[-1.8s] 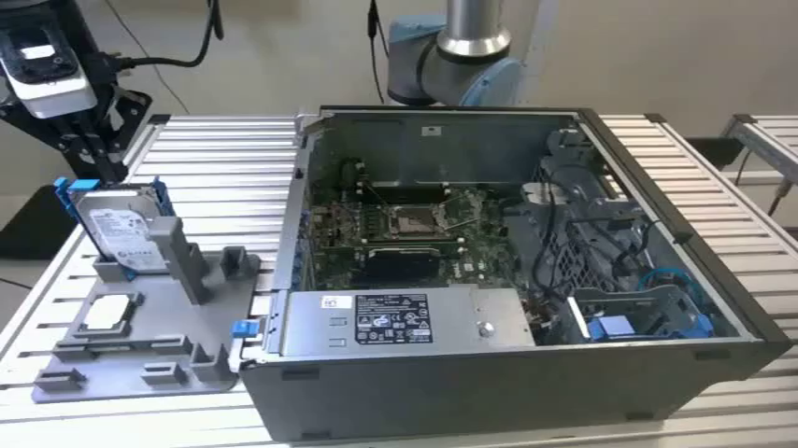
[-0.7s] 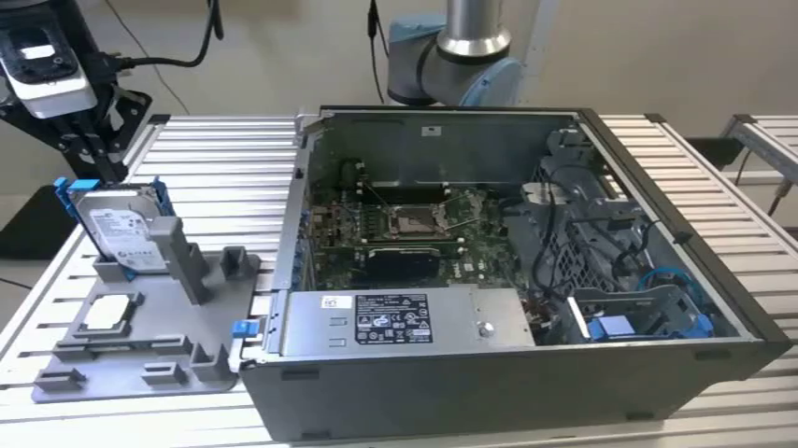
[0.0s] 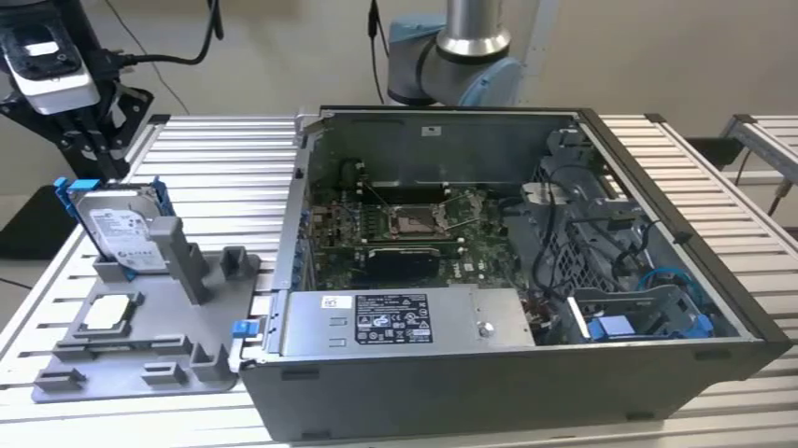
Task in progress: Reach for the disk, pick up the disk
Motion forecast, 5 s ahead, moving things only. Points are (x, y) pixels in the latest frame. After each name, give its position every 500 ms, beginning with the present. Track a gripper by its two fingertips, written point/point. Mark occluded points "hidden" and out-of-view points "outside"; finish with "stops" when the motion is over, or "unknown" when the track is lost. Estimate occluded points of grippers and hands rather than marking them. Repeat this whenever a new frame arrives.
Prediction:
gripper: (137, 186)/(137, 186) (136, 178)/(136, 178) (120, 174)/(120, 174) (100, 173)/(100, 173) (85, 174)/(85, 174) (79, 174)/(79, 174) stops

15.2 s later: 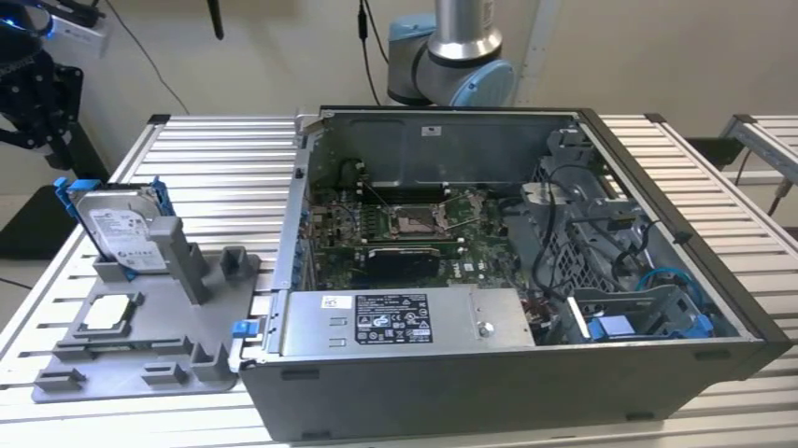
gripper: (73, 177)/(73, 177) (75, 178)/(75, 178) (78, 178)/(78, 178) (79, 178)/(79, 178) (95, 143)/(51, 197) (95, 143)/(51, 197) (97, 148)/(55, 202) (100, 154)/(59, 208) (101, 158)/(63, 212) (103, 162)/(65, 216) (104, 164)/(67, 218)

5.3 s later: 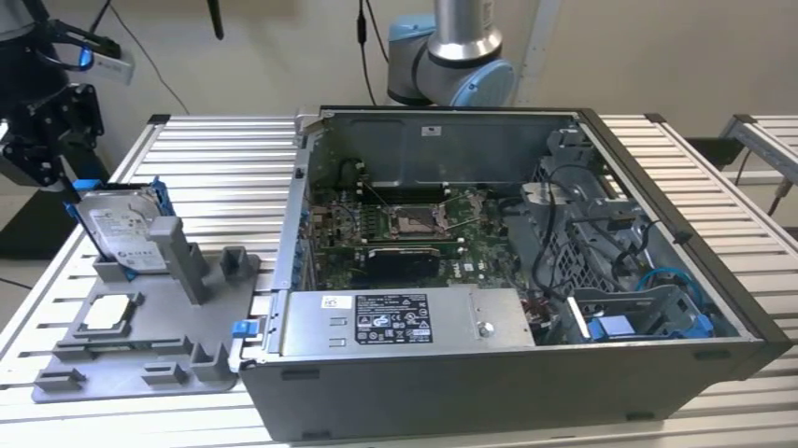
gripper: (105, 166)/(68, 220) (106, 170)/(71, 224) (108, 173)/(73, 227) (109, 176)/(76, 230) (111, 181)/(79, 235) (115, 187)/(85, 241) (119, 192)/(90, 246) (121, 197)/(94, 251) (123, 202)/(97, 256) stops

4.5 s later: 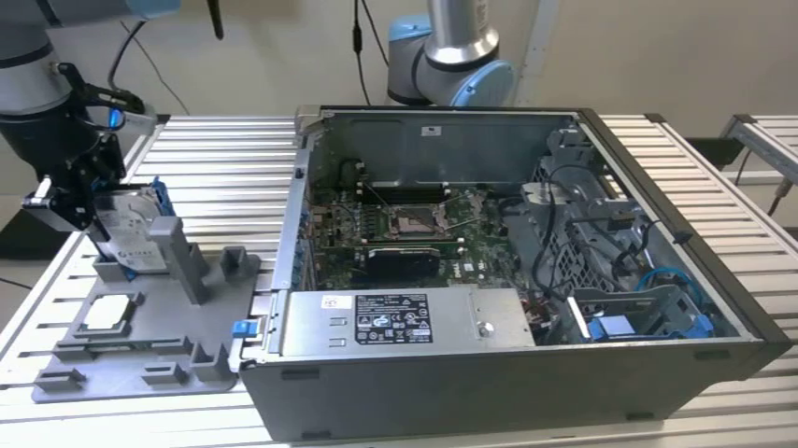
gripper: (125, 206)/(99, 259) (125, 206)/(99, 260) (117, 239)/(117, 239) stops

